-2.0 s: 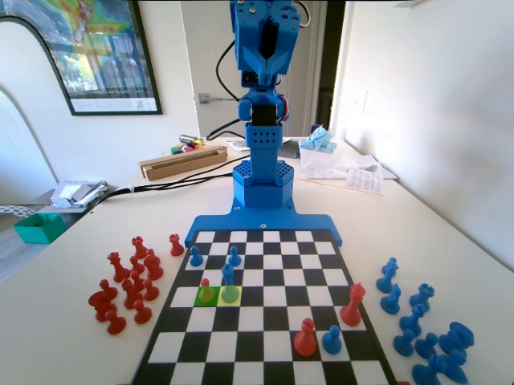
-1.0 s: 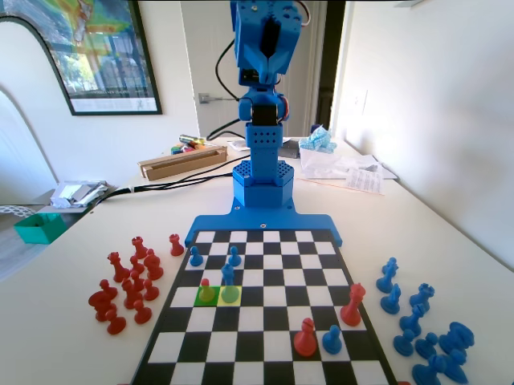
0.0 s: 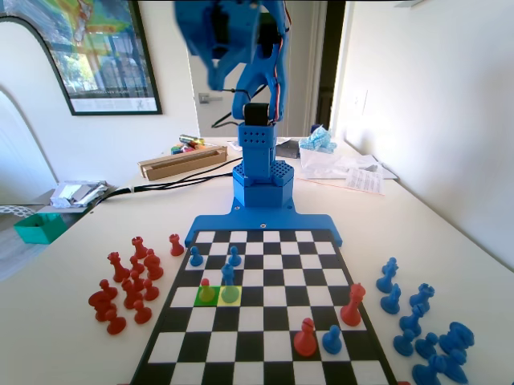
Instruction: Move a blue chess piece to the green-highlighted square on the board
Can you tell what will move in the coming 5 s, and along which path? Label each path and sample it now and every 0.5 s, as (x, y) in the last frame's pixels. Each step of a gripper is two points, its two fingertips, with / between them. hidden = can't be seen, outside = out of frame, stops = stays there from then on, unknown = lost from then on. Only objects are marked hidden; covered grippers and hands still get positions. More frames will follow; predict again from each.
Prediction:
gripper: (203, 120)/(203, 120) (147, 146)/(147, 146) (123, 178)/(123, 178) (143, 237)/(143, 237) (181, 265)/(181, 265) (186, 282)/(186, 282) (192, 295)/(195, 301) (197, 300)/(204, 309) (198, 303)/(205, 312) (202, 306)/(209, 314) (204, 306)/(205, 307)

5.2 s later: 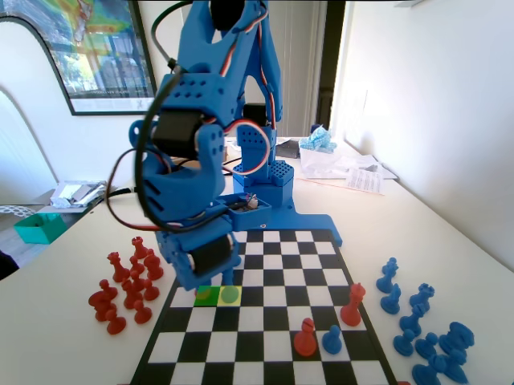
red pawn: (202, 290) (152, 269) (144, 232) (158, 222) (163, 229) (164, 234) (165, 238) (165, 242) stops
gripper: (198, 304)/(199, 306) (149, 287)/(149, 288) (143, 249)/(143, 250) (157, 235)/(157, 236) (158, 241)/(159, 242) (163, 253)/(164, 254) (160, 255)/(162, 261) (164, 243)/(167, 248) (168, 230)/(173, 234) (227, 249)/(239, 254) (229, 275)/(244, 281)

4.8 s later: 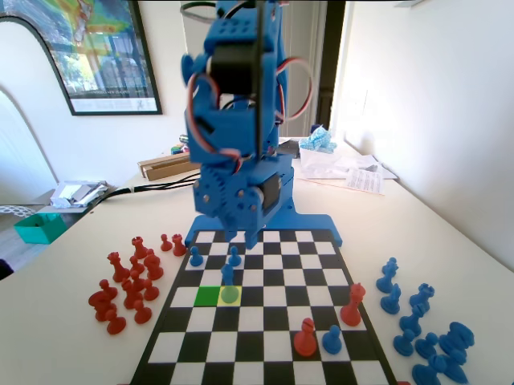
tall blue chess piece: (229, 284) (229, 284) (229, 284) (220, 284) (211, 283) (202, 283) stops
gripper: (237, 265)/(250, 270) (225, 284)/(241, 290) (223, 300)/(239, 307) (222, 306)/(226, 308) (204, 299)/(208, 301) (193, 305)/(196, 307) (199, 307)/(208, 312) (192, 290)/(208, 298) (203, 198)/(211, 199) (238, 131)/(238, 131) (252, 123)/(252, 123)

